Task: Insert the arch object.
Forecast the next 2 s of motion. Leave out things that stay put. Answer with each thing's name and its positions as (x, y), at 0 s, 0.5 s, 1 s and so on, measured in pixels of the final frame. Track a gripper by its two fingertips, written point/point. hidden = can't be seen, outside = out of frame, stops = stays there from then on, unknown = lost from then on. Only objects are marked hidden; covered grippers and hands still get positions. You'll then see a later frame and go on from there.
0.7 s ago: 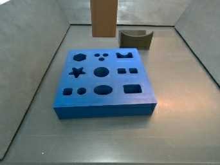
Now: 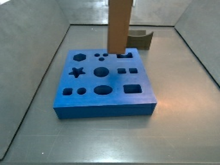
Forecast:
brown arch block: (119, 24) (120, 25) (126, 29) (130, 34) (130, 42)
gripper: (128, 3)/(111, 3) (128, 12)/(113, 11) (134, 17)/(120, 17) (139, 22)/(126, 22) (137, 32)/(124, 32)

